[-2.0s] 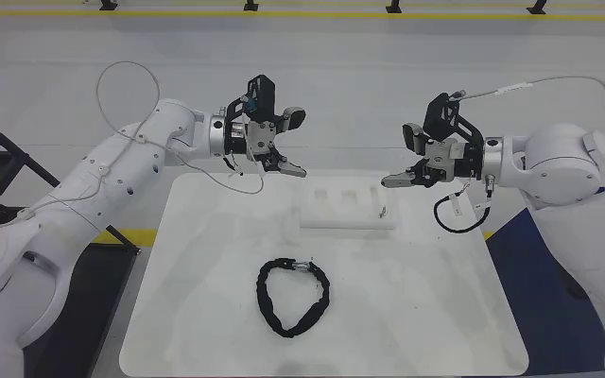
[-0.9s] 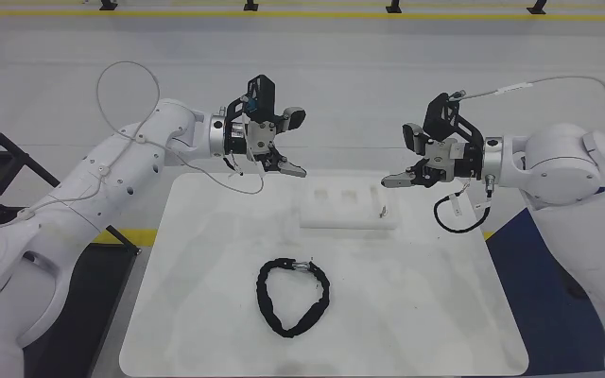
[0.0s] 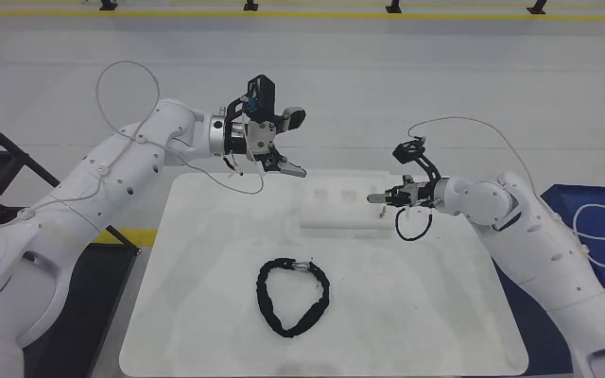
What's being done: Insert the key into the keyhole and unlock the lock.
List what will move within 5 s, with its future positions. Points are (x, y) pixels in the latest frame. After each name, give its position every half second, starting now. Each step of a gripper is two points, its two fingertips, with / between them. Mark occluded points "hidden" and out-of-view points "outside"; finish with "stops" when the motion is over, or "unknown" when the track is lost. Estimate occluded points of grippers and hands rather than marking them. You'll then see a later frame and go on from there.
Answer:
small metal key: (383, 212) (383, 212) (383, 212) (383, 212) (383, 212) (382, 212) (380, 211) (371, 202) (367, 194) (373, 190) (381, 177)
right gripper: (367, 198)/(389, 194) (360, 203)/(380, 202) (356, 207)/(376, 208) (360, 208)/(378, 211) (373, 209)/(381, 211) (377, 210)/(382, 212) (376, 208)/(380, 210) (369, 197)/(374, 199) (368, 190)/(372, 190) (377, 188)/(380, 184) (386, 175)/(389, 173)

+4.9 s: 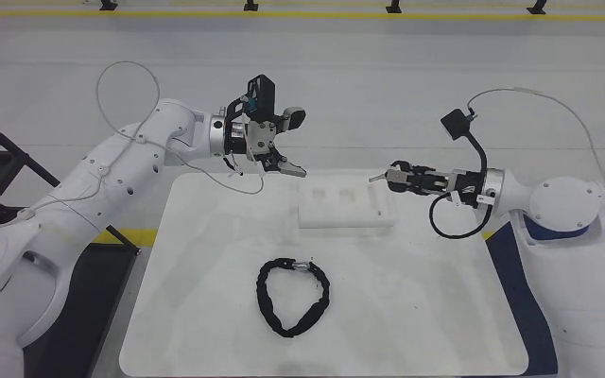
small metal key: (381, 177) (381, 177) (381, 177) (381, 177) (381, 177) (381, 177) (381, 177) (380, 179) (375, 188) (369, 227) (372, 230)
black chain lock: (293, 296) (293, 296) (293, 296) (293, 296) (293, 296) (293, 296) (293, 296) (294, 296) (298, 291) (316, 277) (337, 259)
left gripper: (305, 175)/(304, 112) (301, 211)/(305, 152) (297, 247)/(307, 192) (294, 272)/(306, 220) (292, 280)/(305, 231) (291, 288)/(303, 241) (292, 284)/(302, 247) (300, 270)/(305, 260) (313, 258)/(315, 249) (327, 249)/(328, 238) (338, 249)/(338, 236)
right gripper: (386, 175)/(389, 173) (386, 175)/(389, 173) (386, 175)/(389, 173) (386, 175)/(389, 173) (386, 175)/(389, 173) (386, 175)/(389, 173) (386, 175)/(389, 173) (385, 177)/(388, 175) (379, 187)/(383, 183) (372, 225)/(376, 221) (374, 228)/(378, 223)

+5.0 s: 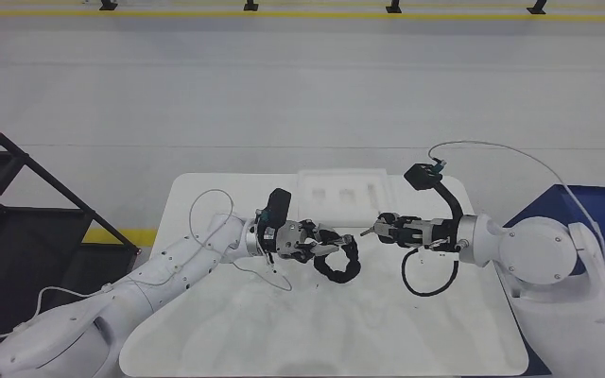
small metal key: (372, 230) (372, 228) (364, 242) (361, 245) (359, 248) (357, 249) (356, 249) (356, 248) (354, 247) (355, 240) (345, 238)
black chain lock: (337, 259) (332, 271) (333, 274) (333, 274) (334, 274) (334, 274) (334, 274) (335, 274) (334, 273) (332, 270) (320, 264)
left gripper: (338, 249)/(338, 236) (340, 255)/(340, 244) (341, 261)/(340, 250) (342, 260)/(341, 250) (342, 260)/(341, 250) (342, 261)/(341, 250) (343, 261)/(342, 250) (344, 260)/(343, 249) (343, 258)/(342, 248) (341, 252)/(340, 242) (327, 249)/(327, 238)
right gripper: (374, 228)/(378, 223) (374, 226)/(378, 221) (368, 240)/(371, 235) (364, 244)/(366, 239) (360, 248)/(363, 242) (358, 249)/(361, 243) (357, 249)/(360, 244) (357, 250)/(359, 244) (353, 250)/(357, 242) (340, 259)/(370, 216) (343, 268)/(370, 222)

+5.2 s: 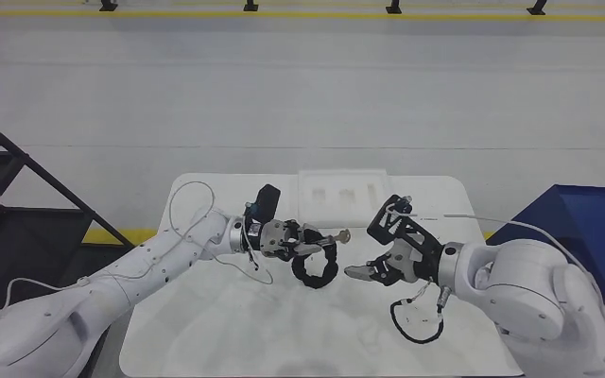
small metal key: (341, 237) (349, 243) (353, 245) (353, 248) (354, 254) (356, 253) (356, 253) (354, 251) (342, 253) (331, 261) (328, 263)
black chain lock: (315, 262) (317, 268) (320, 271) (320, 272) (320, 274) (320, 274) (320, 274) (323, 278) (327, 289) (322, 292) (320, 292)
left gripper: (321, 248)/(321, 236) (327, 254)/(326, 241) (330, 258)/(330, 245) (331, 260)/(331, 247) (331, 261)/(331, 248) (331, 260)/(331, 247) (332, 260)/(332, 247) (330, 259)/(330, 247) (318, 260)/(318, 248) (309, 266)/(310, 255) (306, 246)/(305, 222)
right gripper: (344, 271)/(371, 224) (351, 279)/(370, 205) (348, 283)/(356, 213) (348, 252)/(350, 235) (351, 256)/(353, 248) (349, 262)/(351, 243) (348, 259)/(350, 243) (348, 254)/(352, 237) (343, 264)/(360, 221) (342, 274)/(370, 215) (347, 255)/(374, 198)

